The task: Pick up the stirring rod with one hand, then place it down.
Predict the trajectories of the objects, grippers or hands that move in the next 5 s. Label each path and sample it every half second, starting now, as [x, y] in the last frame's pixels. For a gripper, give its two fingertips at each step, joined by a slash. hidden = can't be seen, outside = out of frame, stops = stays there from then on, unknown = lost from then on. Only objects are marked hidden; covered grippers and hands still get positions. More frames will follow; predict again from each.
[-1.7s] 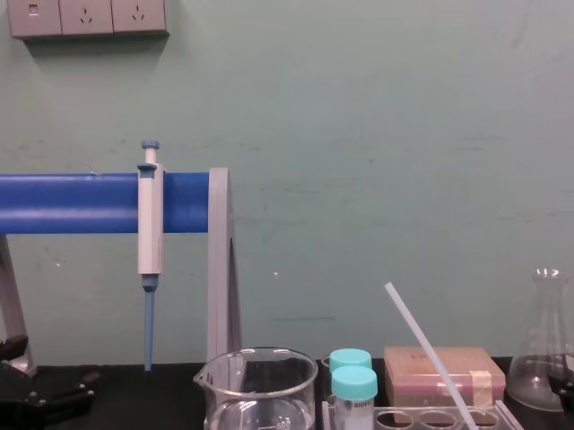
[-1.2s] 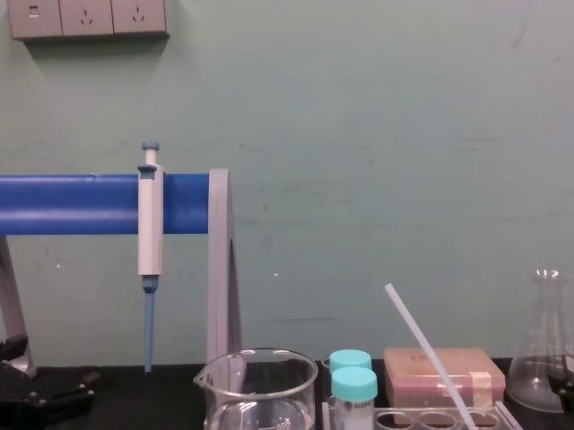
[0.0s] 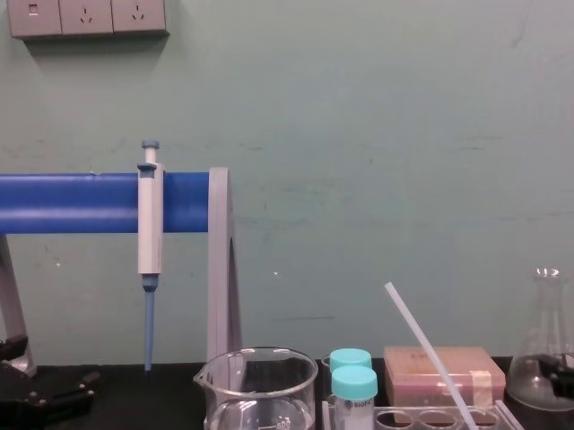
white stirring rod: [444, 379] [444, 379] [444, 379] [444, 379] [444, 379] [444, 379] [444, 379] [444, 379] [445, 378] [445, 378] [447, 343]
right black gripper: [543, 365]/[572, 324] [467, 337]/[520, 286] [433, 330]/[486, 283] [410, 328]/[457, 287] [400, 333]/[444, 297] [393, 339]/[435, 308] [386, 346]/[426, 319] [393, 342]/[424, 322] [400, 338]/[421, 325] [407, 334]/[419, 329] [413, 293]/[425, 289]

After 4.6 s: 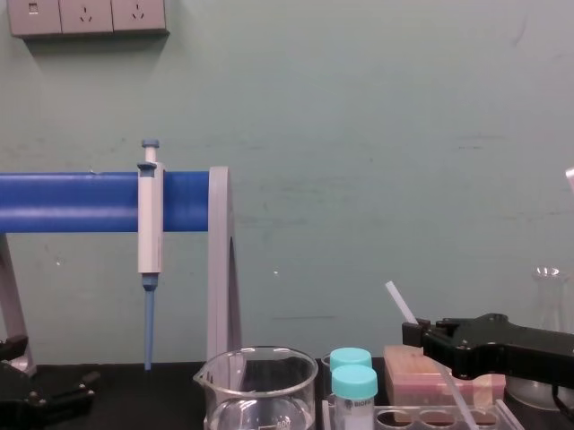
white stirring rod: [445, 378] [448, 334] [461, 284] [489, 287] [496, 288] stops
right black gripper: [407, 334]/[419, 329] [414, 283]/[426, 279] [429, 229]/[441, 222] [462, 232]/[476, 223] [472, 232]/[486, 224] stops

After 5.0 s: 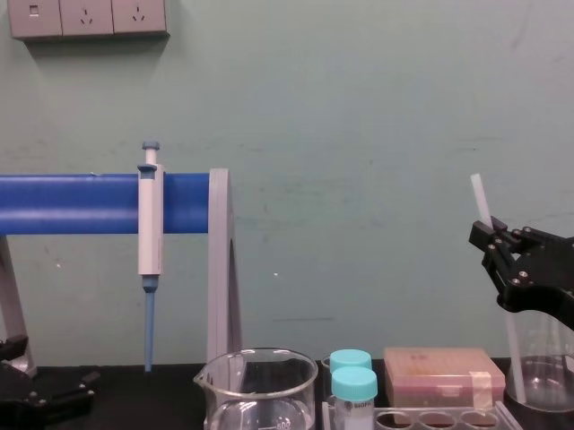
white stirring rod: [499, 288] [499, 288] [499, 288] [471, 291] [452, 304] [452, 330] [451, 339] [446, 344] [448, 377] stops
right black gripper: [475, 231]/[490, 224] [475, 231]/[490, 224] [475, 231]/[490, 224] [446, 233]/[461, 225] [427, 249]/[441, 240] [428, 275]/[442, 268] [427, 284]/[442, 277] [418, 284]/[443, 272] [404, 288]/[451, 267] [417, 268]/[476, 246] [500, 307]/[571, 310]

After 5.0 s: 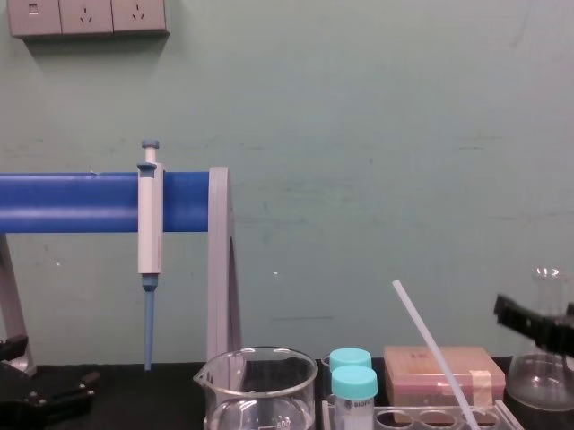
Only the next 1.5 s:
right black gripper: [500, 307]/[571, 310] [500, 323]/[571, 330] stops

